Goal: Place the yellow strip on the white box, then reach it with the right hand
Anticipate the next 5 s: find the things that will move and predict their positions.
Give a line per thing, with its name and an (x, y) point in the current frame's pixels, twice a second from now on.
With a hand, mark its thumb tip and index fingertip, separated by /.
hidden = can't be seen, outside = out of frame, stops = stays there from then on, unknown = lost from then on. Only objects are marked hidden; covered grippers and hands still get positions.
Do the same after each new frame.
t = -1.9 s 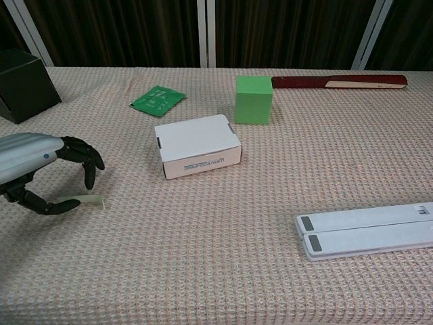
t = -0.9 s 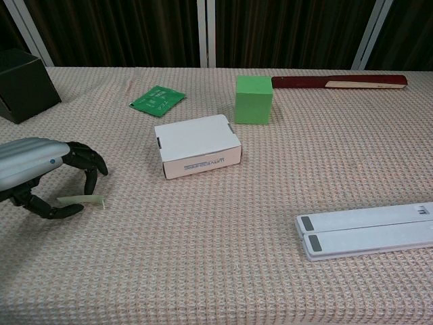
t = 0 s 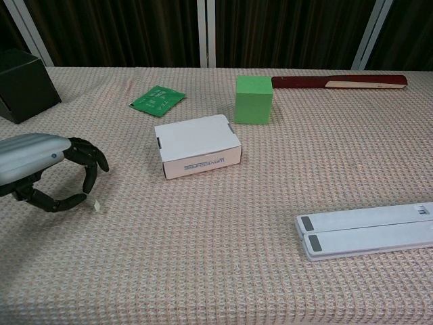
pale yellow strip: (84, 199) (110, 138) (170, 123) (180, 131) (186, 133) (192, 134) stops
left robot hand: (85, 196)/(86, 193) (112, 139)/(112, 135) (171, 123)/(172, 121) (181, 131)/(182, 127) (187, 132)/(191, 128) (190, 133)/(208, 122) (143, 106)/(166, 84) outside outside outside outside
right robot hand: outside outside outside outside outside outside outside (416, 89)/(373, 20) (225, 147)/(223, 111) (196, 161)/(202, 130) (197, 168)/(205, 140)

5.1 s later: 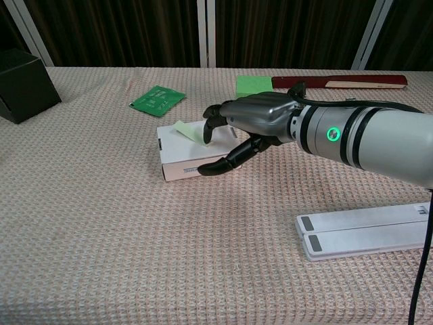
right robot hand: (198, 169)/(206, 142) (198, 170)/(208, 145) (199, 173)/(210, 149) (194, 157)/(204, 134) (198, 165)/(209, 143) (193, 161)/(204, 140) (192, 162)/(202, 141) (191, 157)/(201, 137) (188, 162)/(199, 143) (187, 157)/(199, 139) (188, 157)/(199, 138)

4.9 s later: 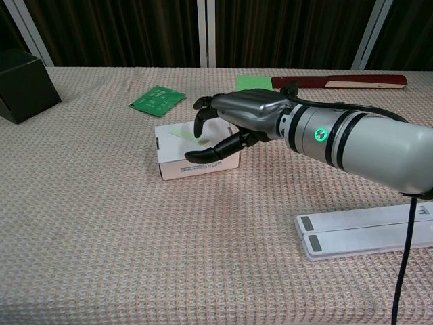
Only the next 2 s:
right robot hand: (185, 156)/(197, 137) (197, 160)/(206, 142) (196, 164)/(205, 145) (195, 160)/(204, 141) (192, 142)/(200, 122)

